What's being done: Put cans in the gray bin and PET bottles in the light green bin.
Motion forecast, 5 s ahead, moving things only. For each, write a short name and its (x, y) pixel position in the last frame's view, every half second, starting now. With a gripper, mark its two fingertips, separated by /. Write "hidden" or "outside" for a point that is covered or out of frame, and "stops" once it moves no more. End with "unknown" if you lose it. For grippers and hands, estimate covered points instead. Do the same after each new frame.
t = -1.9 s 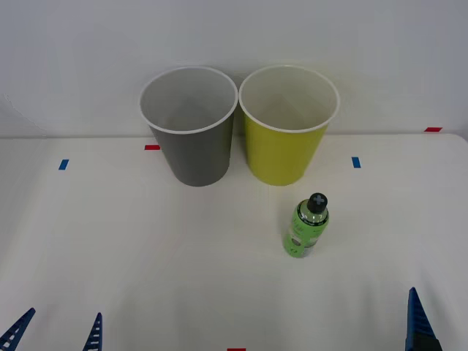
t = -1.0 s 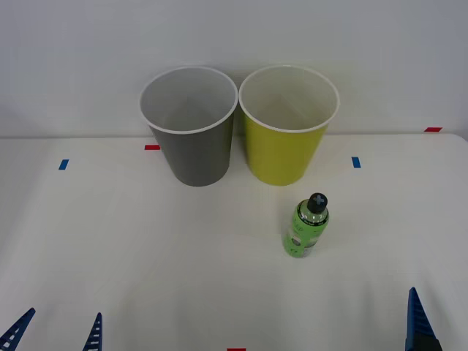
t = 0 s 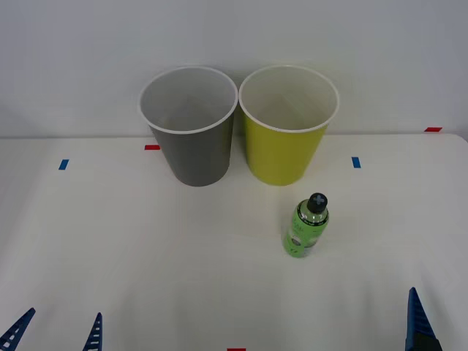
PET bottle with green label and black cap: (306, 227) (306, 227) (306, 227) (306, 227) (306, 227) (306, 227) (306, 227) (307, 227) (309, 227) (310, 220) (311, 187)
robot's right gripper: (416, 291)/outside (416, 291)/outside (402, 295)/(467, 300) (340, 291)/(393, 274) (315, 269)/(361, 246) (291, 239)/(335, 219) (283, 224)/(326, 205) (283, 219)/(323, 201) (299, 210)/(307, 206) (300, 208)/(306, 205) (297, 190)/(305, 187)

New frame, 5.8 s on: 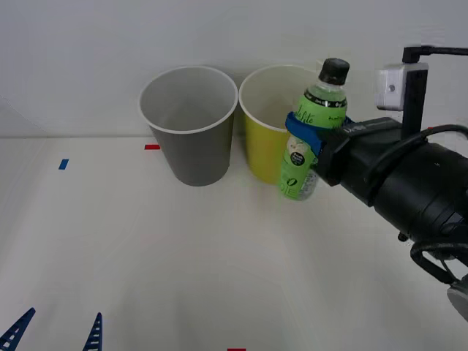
PET bottle with green label and black cap: (313, 134) (315, 57) (311, 26) (307, 22) (306, 25) (300, 47) (282, 127) (279, 138) stops
robot's right gripper: (296, 112)/(305, 110) (305, 17)/(314, 18) outside outside outside (277, 1)/outside (287, 12)/(338, 1) (337, 80)/(390, 71) (364, 138)/(416, 141) (371, 149)/(422, 152) (381, 200)/(431, 200)

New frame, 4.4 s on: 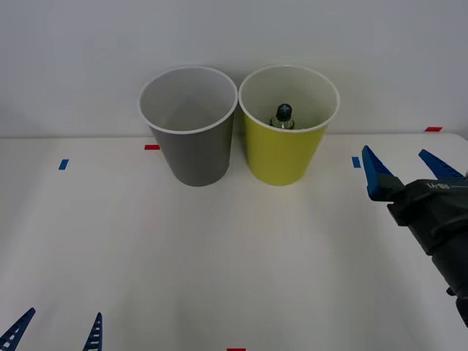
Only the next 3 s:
robot's right gripper: (369, 148)/(421, 151) (379, 188)/(428, 188) (378, 247)/(431, 248) (384, 289)/(444, 289) (386, 298)/(448, 298) stops

